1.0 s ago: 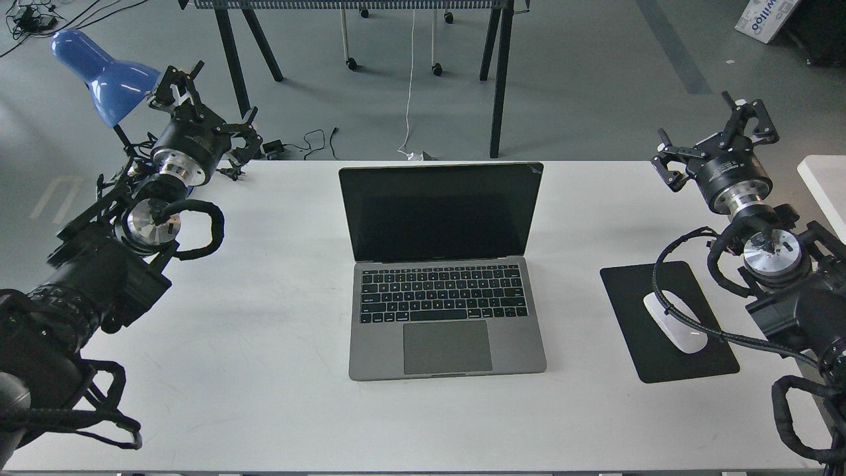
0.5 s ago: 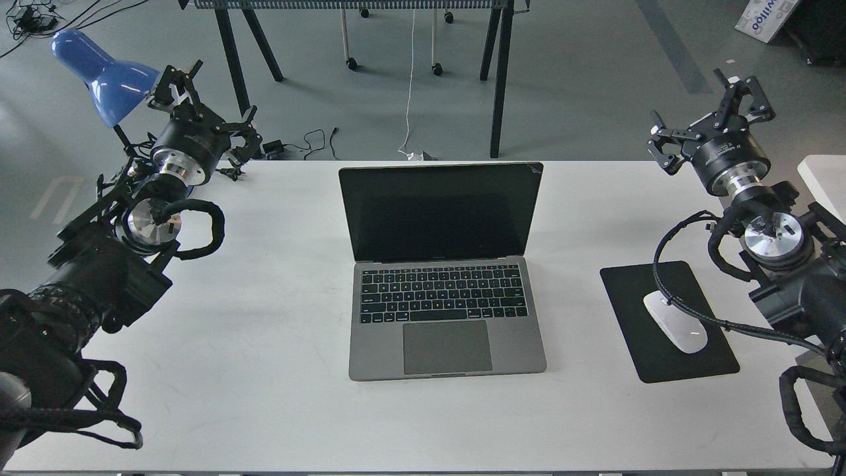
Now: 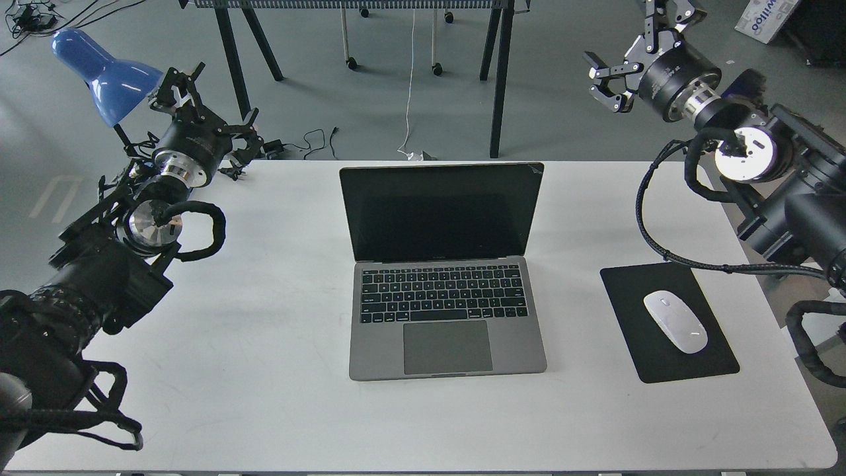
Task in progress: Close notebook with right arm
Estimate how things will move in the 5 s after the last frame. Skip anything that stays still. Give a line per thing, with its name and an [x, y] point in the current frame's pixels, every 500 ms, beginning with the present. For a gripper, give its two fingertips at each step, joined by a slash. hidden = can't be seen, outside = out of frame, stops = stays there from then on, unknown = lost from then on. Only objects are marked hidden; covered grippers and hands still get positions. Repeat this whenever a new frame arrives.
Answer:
grey laptop: [444, 270] [444, 270] [444, 272] [444, 276] [444, 288] [446, 308] stops
robot's right gripper: outside/[549, 56] [464, 61]/[460, 121] [474, 100]/[476, 159] [487, 105]/[489, 164] [484, 133]/[488, 192] [483, 186]/[495, 241] [481, 222]/[497, 273] [480, 256]/[498, 306] [478, 300]/[497, 347] [472, 312]/[491, 359] [501, 260]/[514, 311]

